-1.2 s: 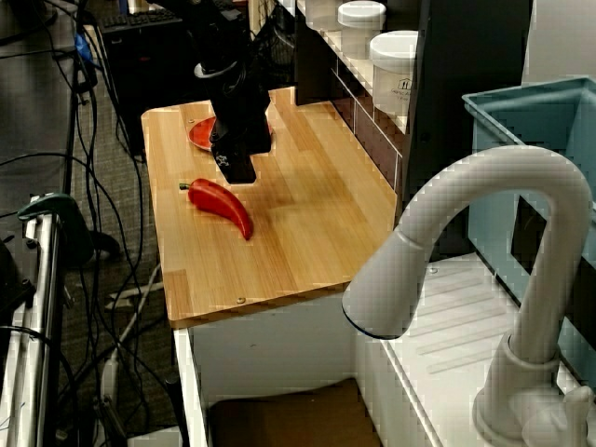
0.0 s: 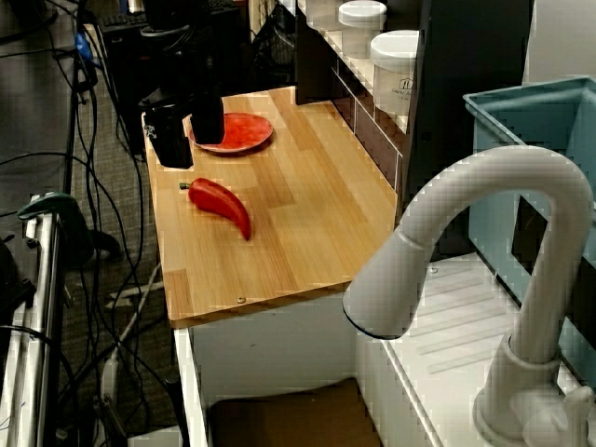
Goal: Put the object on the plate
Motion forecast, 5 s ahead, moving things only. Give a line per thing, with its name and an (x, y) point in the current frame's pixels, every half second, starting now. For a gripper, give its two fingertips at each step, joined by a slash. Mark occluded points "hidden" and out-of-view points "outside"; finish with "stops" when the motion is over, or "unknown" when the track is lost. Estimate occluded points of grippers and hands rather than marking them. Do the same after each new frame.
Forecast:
red chili pepper: (220, 203) (220, 203) (220, 204) (219, 207) (213, 213) (214, 211) (213, 211) (210, 207) (215, 175) (227, 133) (239, 91)
black robot gripper: (179, 167)/(210, 142) (192, 191)/(220, 163) (200, 209)/(229, 179) (203, 219)/(230, 188) (204, 219)/(230, 190) (202, 222)/(229, 192) (202, 224)/(227, 198) (203, 217)/(223, 198) (209, 185)/(227, 167) (224, 143)/(236, 126) (238, 101)/(245, 86)

